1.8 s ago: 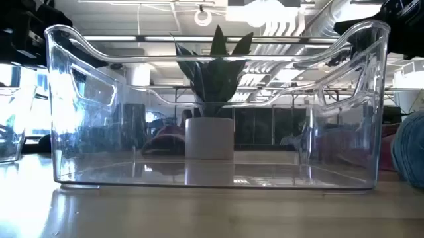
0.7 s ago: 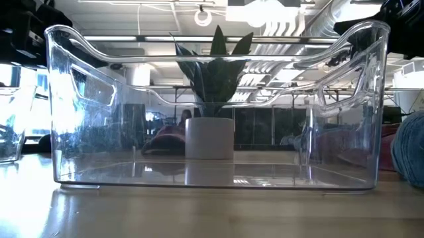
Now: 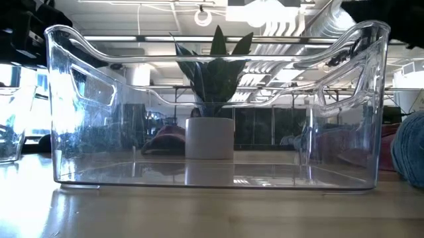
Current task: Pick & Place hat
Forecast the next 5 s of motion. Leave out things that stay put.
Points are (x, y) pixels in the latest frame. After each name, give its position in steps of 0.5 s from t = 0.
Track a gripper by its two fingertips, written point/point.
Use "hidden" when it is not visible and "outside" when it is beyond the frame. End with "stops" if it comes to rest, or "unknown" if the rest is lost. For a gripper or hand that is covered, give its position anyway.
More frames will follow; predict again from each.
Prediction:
blue denim cap: (412, 149) (412, 149) (412, 149) (412, 149) (413, 143) (404, 102) (399, 67) (407, 69) hidden (407, 13) hidden
robot's right gripper: (344, 2)/(344, 2) outside outside outside/(398, 97) outside outside outside outside outside outside outside

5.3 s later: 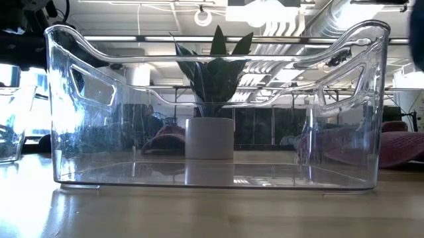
blue denim cap: (419, 36) (378, 106) (371, 120) (371, 121) (372, 118) (381, 110) (398, 104) (412, 101) (412, 109) (412, 118) (414, 118)
pink cap: (361, 145) (361, 145) (361, 145) (361, 145) (362, 145) (364, 146) (368, 146) stops
robot's left gripper: (109, 55)/(109, 55) (110, 55)/(110, 55) (112, 32)/(112, 32) (131, 30)/(131, 30) (145, 27)/(145, 27) (145, 27)/(145, 27) (145, 30)/(145, 30) (145, 35)/(145, 35) (147, 41)/(147, 41) stops
robot's right gripper: outside (329, 98)/(336, 101) (335, 23)/(341, 45) (343, 92)/(329, 91) (341, 99)/(339, 99) (413, 67)/(409, 71) outside outside outside outside outside

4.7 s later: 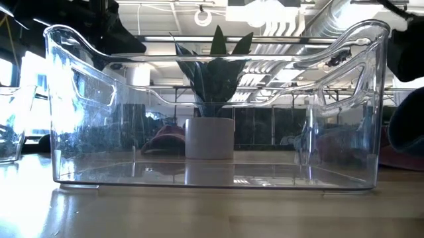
blue denim cap: (412, 121) (414, 116) (417, 110) hidden hidden (401, 132) (399, 131) (392, 136) (380, 145) (374, 146) (374, 147)
pink cap: (371, 146) (371, 146) (371, 146) (377, 143) (373, 145) (368, 145) (368, 145) (366, 143) (363, 142) stops
robot's left gripper: (147, 42)/(147, 42) (147, 43)/(147, 43) (147, 42)/(147, 42) (147, 42)/(147, 42) (147, 41)/(147, 41) (147, 41)/(147, 41) (147, 41)/(147, 41) (147, 40)/(147, 40) (163, 9)/(163, 9) outside outside
robot's right gripper: outside outside outside outside outside outside (416, 77)/(416, 86) (403, 154)/(403, 154) (386, 112)/(386, 113) (331, 135)/(331, 135) (370, 106)/(371, 107)

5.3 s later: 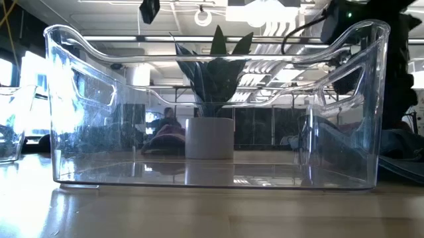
blue denim cap: (374, 147) (364, 145) (364, 145) (364, 145) (363, 145) (361, 145) (358, 145) (358, 145) (359, 145) (360, 145) (362, 142)
pink cap: (361, 142) (351, 142) (351, 142) (351, 142) (340, 140) (311, 136) (282, 131) (279, 138) stops
robot's right gripper: (377, 132)/(383, 139) (356, 121)/(356, 121) (331, 50)/(331, 50) (357, 97)/(359, 101) (352, 136)/(354, 138) (306, 91)/(306, 92) (290, 114)/(289, 113) (327, 89)/(324, 102) (336, 158)/(336, 158) (339, 128)/(341, 132) (356, 160)/(358, 163)

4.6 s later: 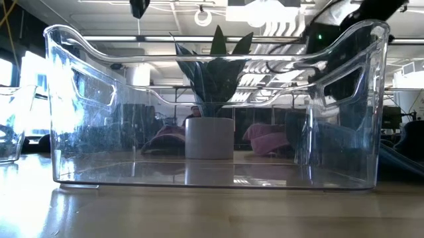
blue denim cap: (360, 145) (362, 142) (368, 114) (373, 88) (371, 100) (366, 129) (364, 141) (364, 141) (364, 141) (362, 140) (359, 129)
robot's right gripper: (344, 136)/(348, 142) (357, 160)/(358, 161) (349, 83)/(349, 83) outside (364, 117)/(363, 117) (363, 127)/(365, 126) (361, 117)/(357, 122) (339, 136)/(341, 136) (349, 163)/(350, 163) (324, 101)/(329, 112) (305, 138)/(307, 141)

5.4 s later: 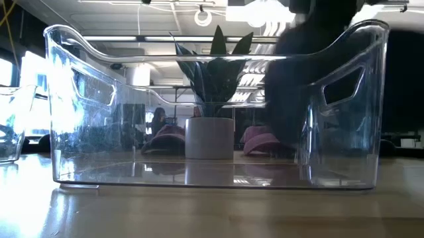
blue denim cap: (348, 86) hidden hidden hidden hidden hidden hidden hidden hidden hidden (17, 53)
robot's right gripper: (306, 29)/(305, 30) outside outside outside outside outside outside outside outside outside outside

